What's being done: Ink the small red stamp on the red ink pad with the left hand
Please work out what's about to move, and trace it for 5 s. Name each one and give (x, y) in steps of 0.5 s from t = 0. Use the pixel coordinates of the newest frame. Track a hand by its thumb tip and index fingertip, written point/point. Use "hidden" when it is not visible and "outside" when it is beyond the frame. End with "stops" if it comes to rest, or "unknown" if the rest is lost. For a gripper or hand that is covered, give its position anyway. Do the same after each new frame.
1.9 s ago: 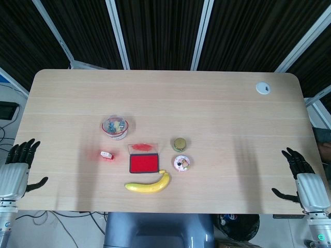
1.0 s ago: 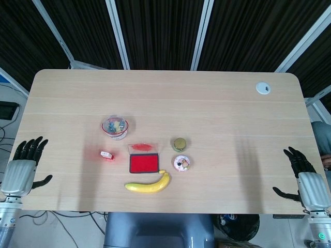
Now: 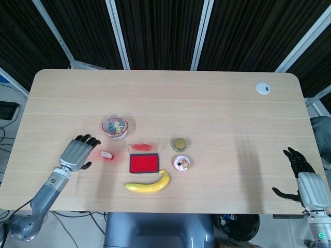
small red and white stamp: (107, 156) (107, 156) (107, 156) (107, 156) (107, 156) (107, 157) (110, 156) (120, 157) (130, 159) (136, 159) (139, 161)
left robot hand: (91, 163)/(100, 143) (100, 162)/(108, 146) (103, 161)/(110, 149) (105, 160)/(111, 151) (105, 160)/(110, 153) (106, 160)/(110, 153) (110, 160)/(113, 153) (119, 160)/(123, 154) (130, 162)/(134, 155) (135, 162)/(140, 156) (138, 164)/(144, 157)

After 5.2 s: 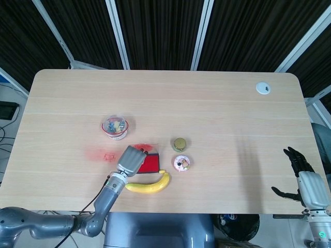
small red and white stamp: (140, 161) (141, 162) (141, 161) (142, 162) hidden hidden (135, 158) (118, 155) (110, 152) (111, 154) (112, 157)
left robot hand: (140, 164)/(145, 157) (140, 165)/(145, 158) (140, 164)/(145, 157) (142, 165)/(147, 158) (143, 167)/(148, 160) (142, 165)/(147, 158) (134, 161)/(140, 154) (117, 159)/(123, 150) (109, 156)/(115, 147) (111, 158)/(116, 149) (110, 160)/(117, 151)

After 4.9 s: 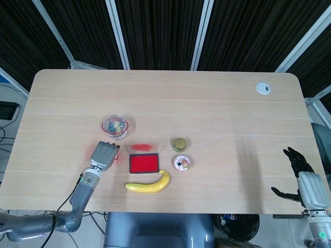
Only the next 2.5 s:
left robot hand: (111, 160)/(117, 151) (110, 160)/(116, 152) (108, 160)/(115, 151) (107, 162)/(115, 146) (96, 165)/(103, 138) (58, 175)/(55, 142)

